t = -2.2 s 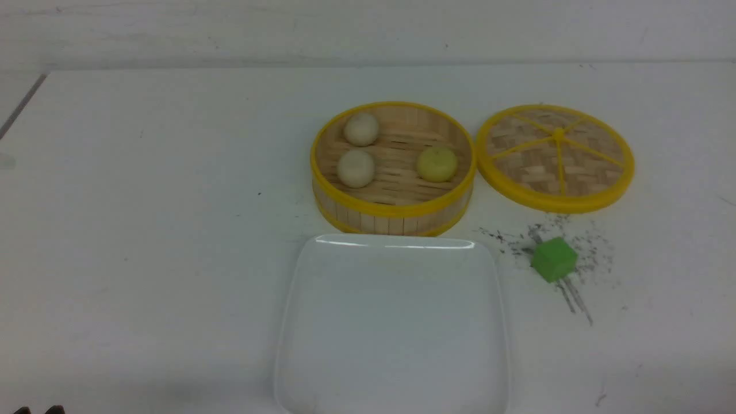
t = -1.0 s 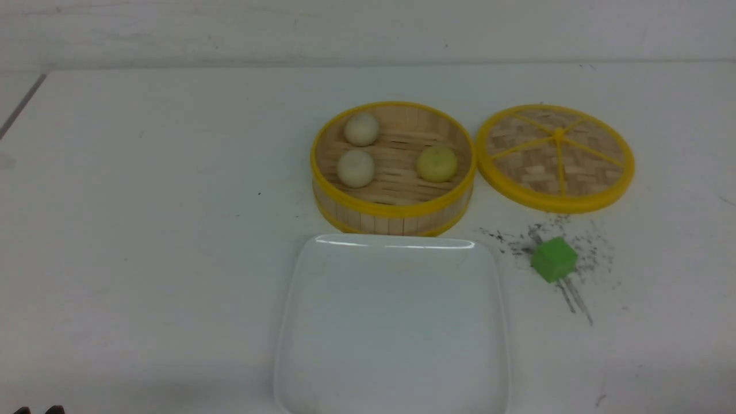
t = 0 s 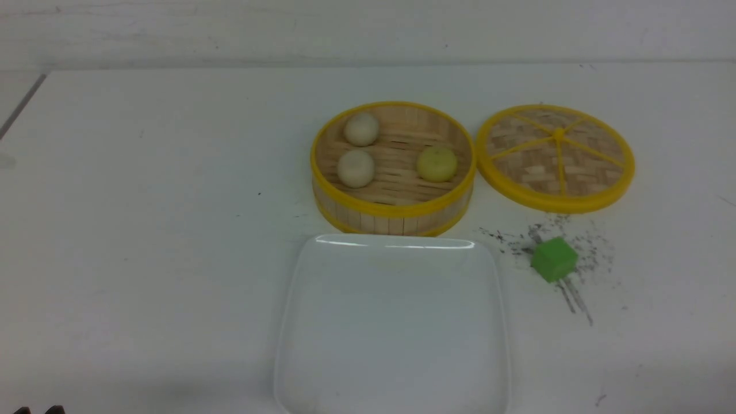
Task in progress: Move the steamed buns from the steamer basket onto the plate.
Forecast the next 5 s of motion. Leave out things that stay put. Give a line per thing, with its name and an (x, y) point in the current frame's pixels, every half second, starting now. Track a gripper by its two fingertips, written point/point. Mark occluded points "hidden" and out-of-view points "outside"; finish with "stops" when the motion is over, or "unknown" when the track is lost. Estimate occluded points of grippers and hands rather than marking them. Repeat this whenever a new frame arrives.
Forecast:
robot's left gripper: outside outside outside outside outside outside outside outside outside outside outside/(70, 412)

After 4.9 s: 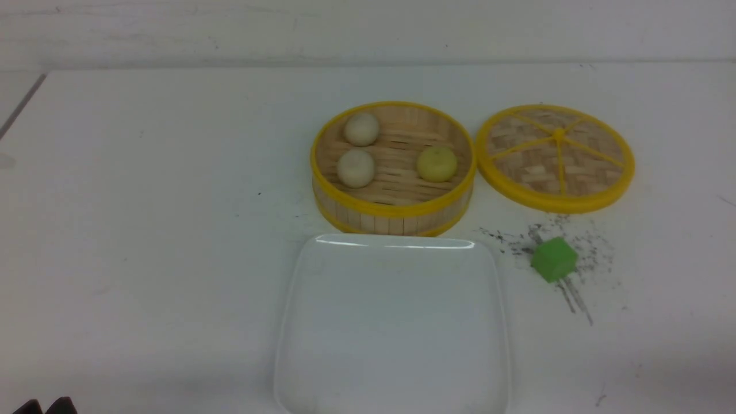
robot's left gripper: outside (29, 365)/(50, 356) (37, 362)/(52, 351) (47, 361)/(56, 349) (90, 386)/(111, 378) (64, 339)/(113, 340) (59, 224)/(118, 228) (43, 194)/(104, 199) (42, 188)/(102, 192) (35, 179)/(95, 183) (34, 178)/(94, 181)
robot's right gripper: outside outside outside outside outside outside (690, 255)/outside (625, 139)/(677, 116) (541, 125)/(580, 108) (530, 81)/(569, 74) (521, 25)/(562, 13)

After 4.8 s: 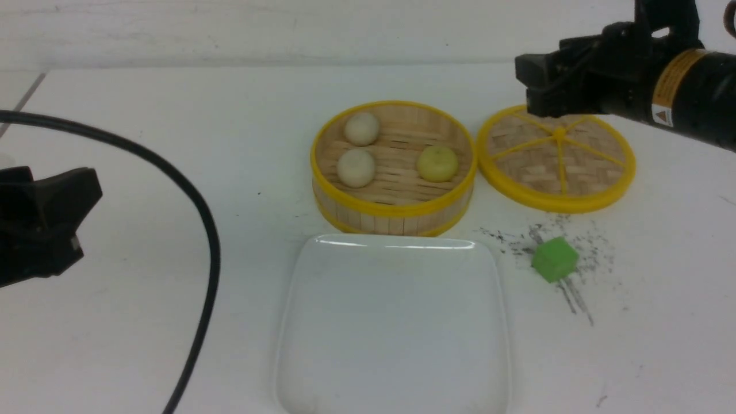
robot's left gripper: (34, 179)/(95, 182) (30, 174)/(91, 177) (29, 173)/(90, 176) (25, 168)/(86, 171) (20, 163)/(82, 165) (14, 156)/(76, 158) (11, 152)/(70, 153) (10, 151)/(70, 153) (15, 153)/(73, 154) (42, 166)/(94, 165) (41, 164)/(92, 162)
robot's right gripper: (519, 66)/(558, 53) outside (485, 33)/(524, 19) (473, 62)/(508, 44) (478, 62)/(515, 59) (492, 73)/(522, 36) (481, 67)/(518, 50) (456, 135)/(489, 127) (477, 116)/(508, 112) (463, 28)/(492, 26) (517, 0)/(542, 6)

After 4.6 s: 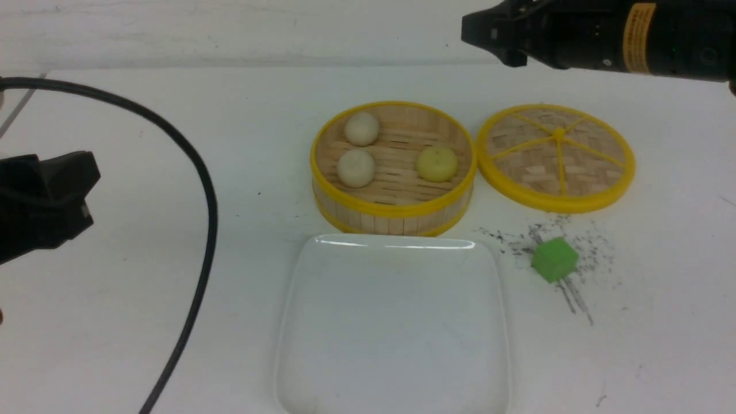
robot's left gripper: (41, 165)/(92, 164) (40, 163)/(92, 162) (23, 147)/(76, 144) (22, 145)/(75, 143) (20, 144)/(73, 141) (12, 137)/(66, 133) (7, 132)/(62, 129) (0, 127)/(56, 123) outside/(49, 117) stops
robot's right gripper: (465, 26)/(493, 26) outside outside/(629, 3) (588, 6)/(611, 15) (577, 20)/(602, 9) (523, 42)/(533, 53) (501, 76)/(506, 74) (536, 40)/(552, 27) (610, 93)/(631, 77) (585, 84)/(609, 78) (533, 95)/(550, 104)

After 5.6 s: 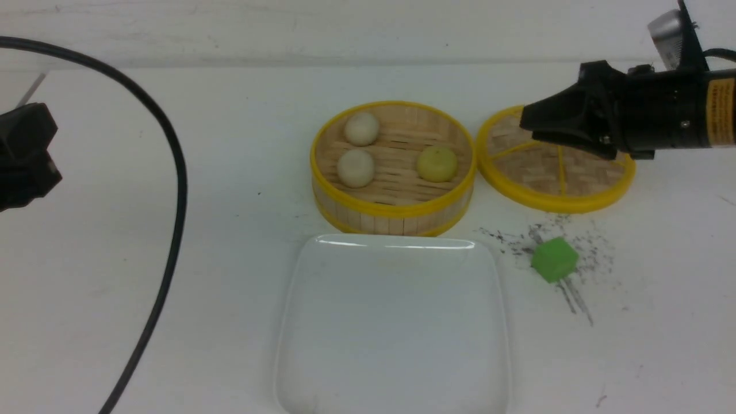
robot's left gripper: outside/(47, 115) outside/(47, 115) outside/(47, 114) outside/(46, 114) (31, 154)/(83, 151) (58, 171)/(106, 168) (59, 171)/(107, 170) stops
robot's right gripper: (520, 117)/(529, 128) (530, 119)/(541, 128) (593, 92)/(611, 89) (540, 19)/(556, 16) (468, 86)/(480, 86) (447, 138)/(457, 138) (460, 113)/(471, 110) (449, 115)/(478, 107) (445, 114)/(469, 105) (462, 17)/(489, 4) (433, 104)/(453, 100)

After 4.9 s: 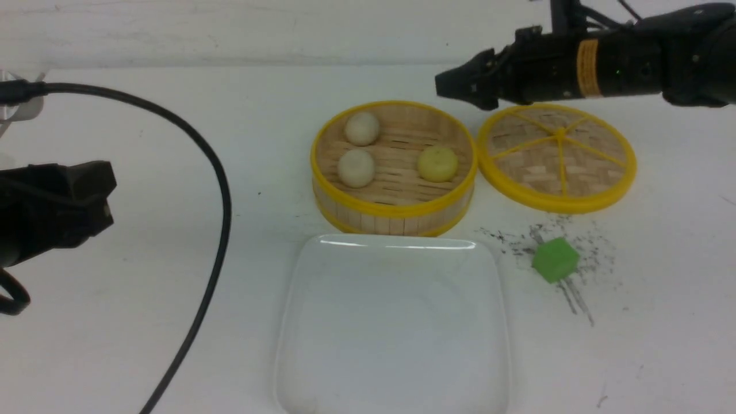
yellow steamed bun: (437, 163) (437, 163) (437, 163) (437, 164) (439, 162) (439, 153) (430, 111) (445, 169) (455, 290) (464, 315) (466, 325)
robot's left gripper: (61, 173)/(110, 173) (66, 176)/(114, 175) (72, 182)/(119, 180) (72, 182)/(119, 180) (72, 181)/(119, 180) (70, 179)/(117, 178) (70, 179)/(118, 178) (68, 175)/(115, 173) (71, 174)/(116, 171) (76, 180)/(121, 176) (101, 193)/(142, 189)
robot's right gripper: (437, 85)/(457, 80) (425, 153)/(445, 148) (423, 148)/(446, 141) (425, 160)/(447, 153) (437, 155)/(446, 151) (444, 138)/(444, 138) (434, 75)/(435, 74) (448, 149)/(449, 148) (452, 280)/(453, 280) (457, 303)/(462, 300) (446, 308)/(481, 286)

